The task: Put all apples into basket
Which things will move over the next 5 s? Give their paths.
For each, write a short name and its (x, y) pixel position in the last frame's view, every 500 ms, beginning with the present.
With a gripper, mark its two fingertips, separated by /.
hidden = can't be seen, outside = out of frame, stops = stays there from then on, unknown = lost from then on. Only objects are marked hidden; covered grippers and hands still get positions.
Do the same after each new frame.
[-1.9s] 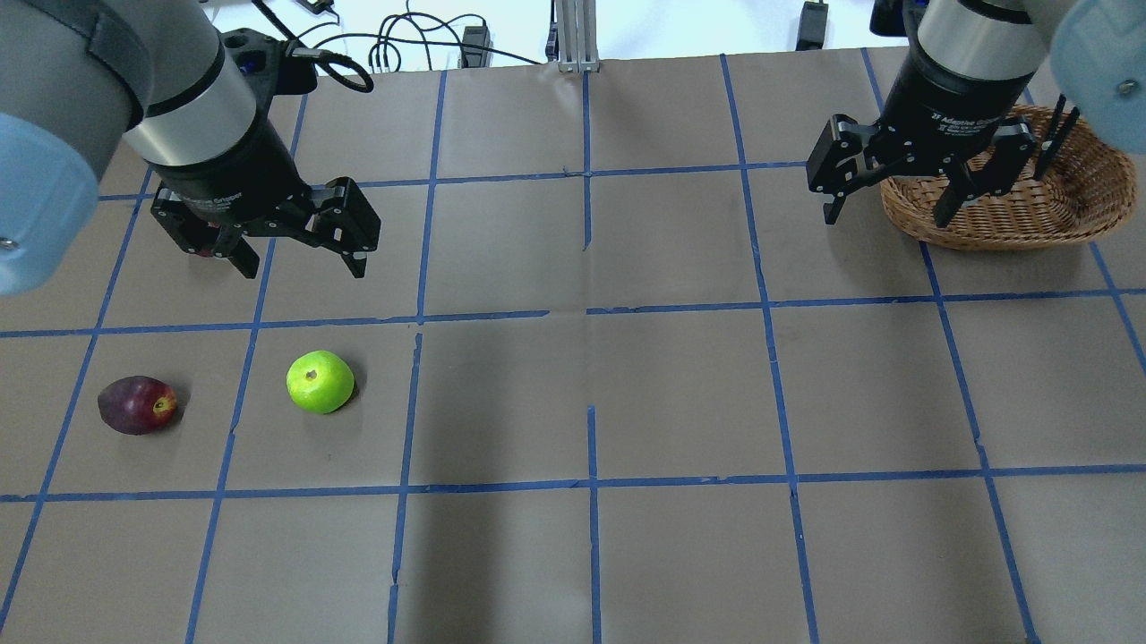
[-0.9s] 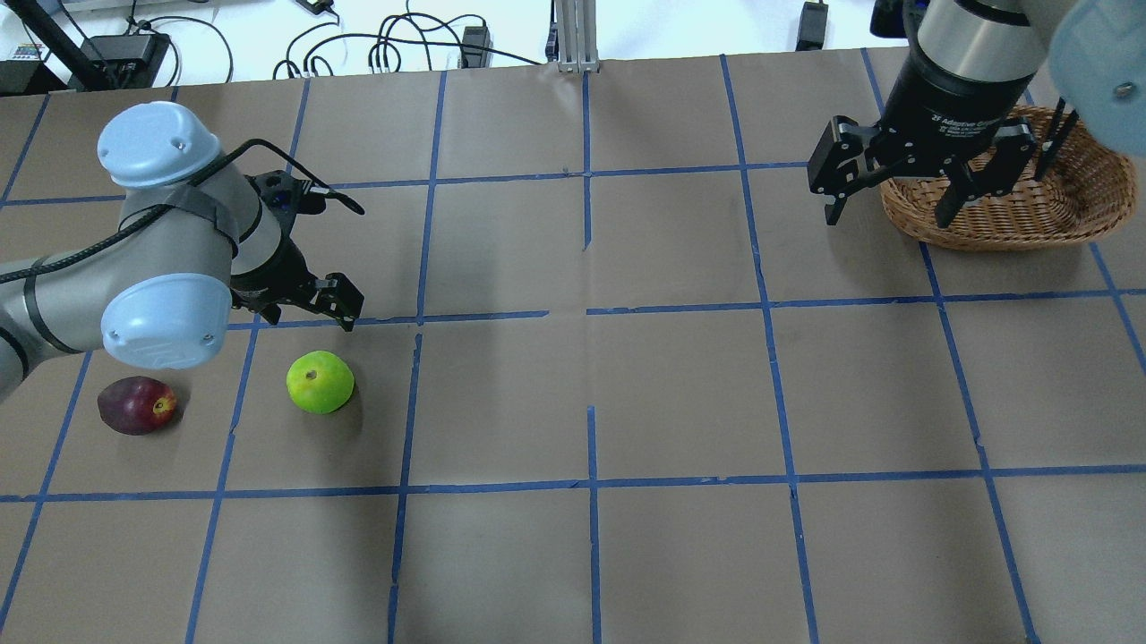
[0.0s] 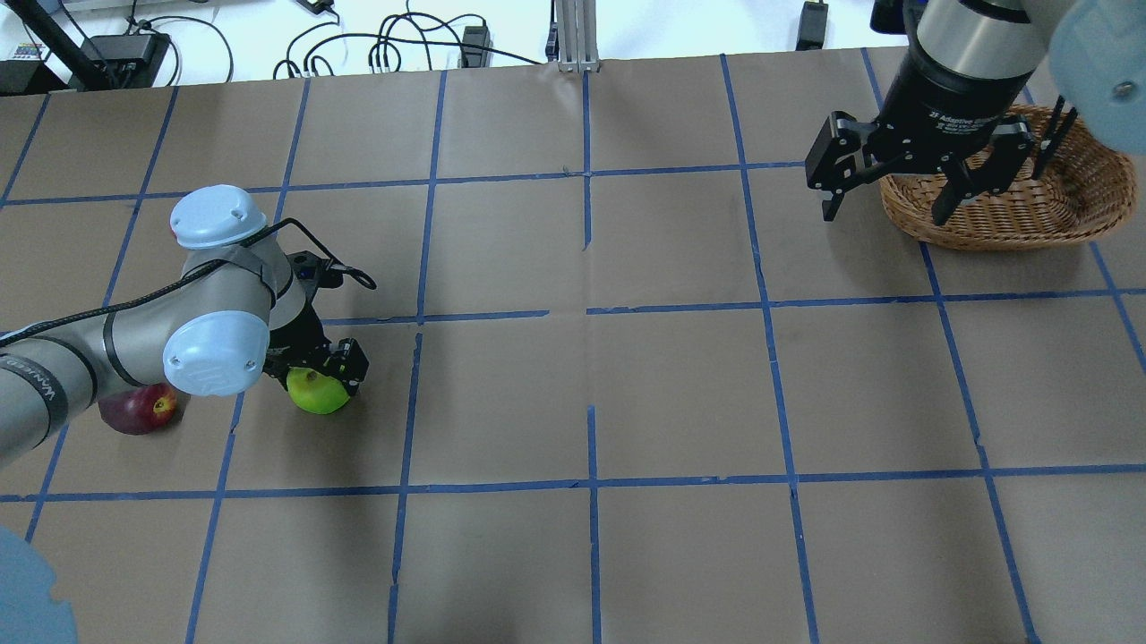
green apple: (319, 383) (356, 349) (475, 305) (571, 298) (582, 296) stops
robot's left gripper: (294, 386)/(355, 390) (308, 372)/(366, 363) (449, 316)/(502, 290) (557, 322)/(597, 286) (544, 299)/(591, 259) (378, 253)/(444, 231) (193, 263)/(262, 266) (95, 339)/(147, 358) (91, 381)/(140, 398) (109, 392)/(156, 406) (117, 391)/(163, 400)
robot's right gripper: (830, 214)/(930, 218) (830, 215)/(930, 219) (830, 215)/(930, 219) (832, 216)/(932, 219) (826, 215)/(925, 219) (757, 225)/(846, 225) (621, 267)/(697, 262) (576, 276)/(644, 272) (559, 279)/(623, 278) stops

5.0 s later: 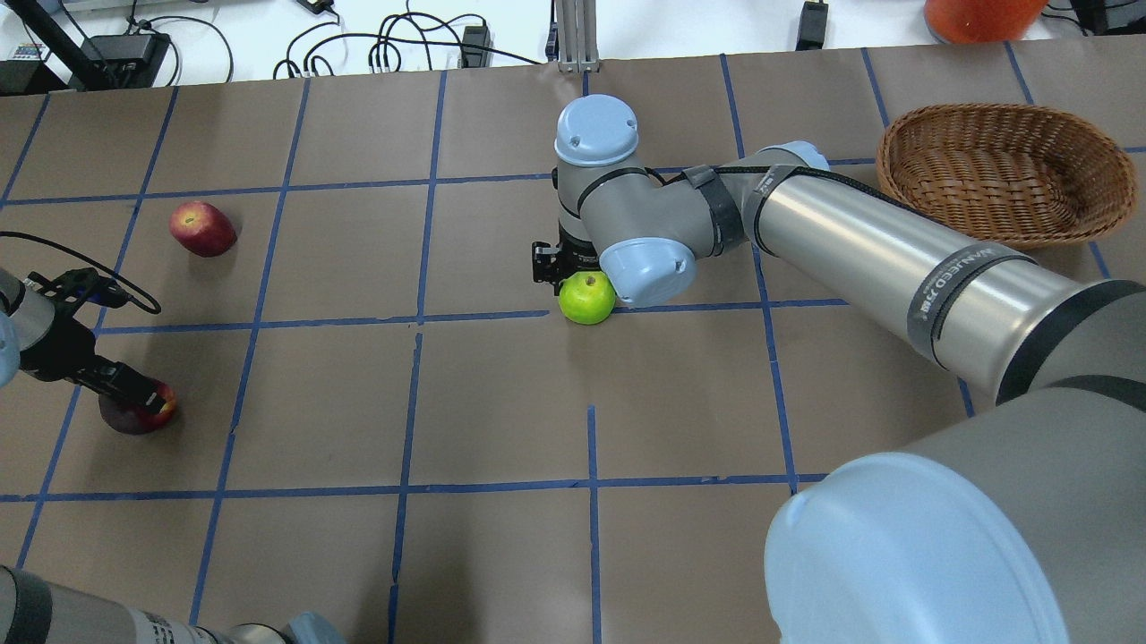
green apple: (587, 295) (675, 217) (876, 175) (985, 172) (1021, 184) (1057, 195) stops
dark purple apple: (138, 404) (200, 333) (401, 293) (510, 286) (545, 293) (579, 299) stops
red apple: (204, 229) (204, 229) hidden hidden hidden (204, 229) (204, 229) (204, 229) (204, 229) (207, 232) (224, 249)
robot's left gripper: (117, 389)/(164, 398) (181, 327)/(240, 320) (381, 286)/(442, 268) (539, 303)/(591, 275) (543, 305)/(600, 275) (412, 234)/(477, 216) (229, 178)/(292, 181) (158, 192)/(212, 205) (175, 219)/(224, 232) (184, 231)/(229, 240) (200, 249)/(246, 247)
robot's right gripper: (565, 282)/(619, 282) (658, 202)/(717, 207) (857, 155)/(920, 156) (1001, 171)/(1062, 164) (1035, 186)/(1093, 176) (1033, 187)/(1096, 176) (986, 158)/(1057, 150) (742, 178)/(815, 186) (582, 215)/(645, 242) (548, 253)/(601, 287) (554, 272)/(604, 307)

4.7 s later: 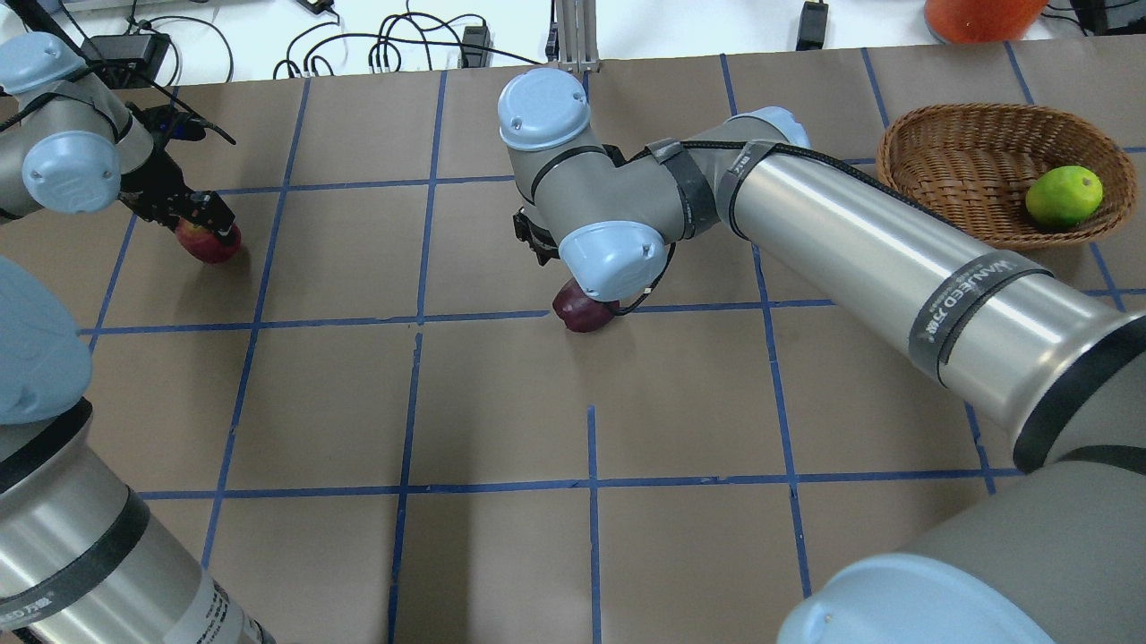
dark purple apple: (585, 301) (586, 301) (587, 302) (624, 255) (833, 169) (894, 171) (950, 175) (1002, 179) stops
red apple: (209, 234) (248, 265) (346, 309) (401, 317) (549, 317) (565, 316) (577, 315) (587, 315) stops
robot's left gripper: (190, 239)/(231, 242) (223, 274)/(272, 268) (321, 318)/(375, 302) (392, 329)/(443, 310) (527, 330)/(569, 300) (560, 327)/(609, 292) (523, 301)/(591, 269) (346, 289)/(441, 282) (216, 268)/(312, 267) (240, 245)/(337, 238) (246, 239)/(343, 237)
robot's right gripper: (551, 265)/(602, 300) (560, 279)/(609, 313) (569, 293)/(611, 322) (619, 235)/(660, 261) (803, 160)/(859, 177) (964, 166)/(1025, 171) (992, 169)/(1050, 172) (983, 162)/(1052, 164) (903, 158)/(976, 159) (710, 223)/(781, 228) (599, 281)/(666, 290)

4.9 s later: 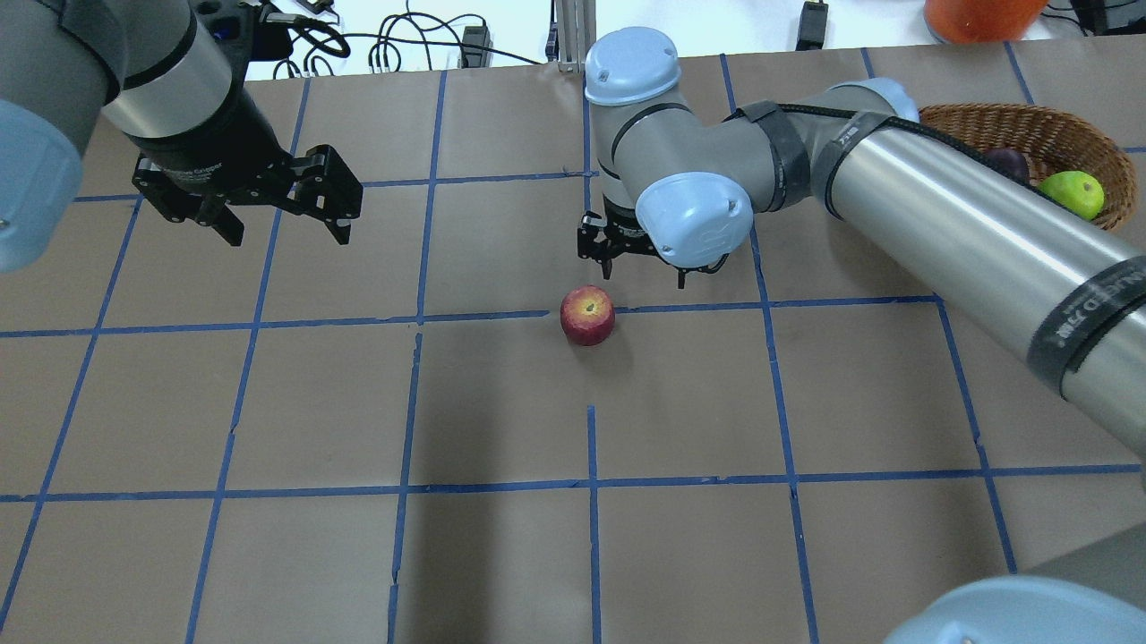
red apple: (587, 315) (587, 315) (587, 315) (587, 319) (620, 273) (803, 208) (943, 163) (950, 176) (949, 185) stops
robot's right gripper: (614, 274)/(682, 282) (569, 283)/(633, 295) (562, 297)/(623, 310) (562, 317)/(614, 329) (598, 268)/(649, 283) (793, 173)/(850, 187) (920, 159)/(979, 166) (921, 175)/(976, 181) (931, 174)/(999, 178) (951, 144)/(1036, 144) (878, 172)/(980, 175)

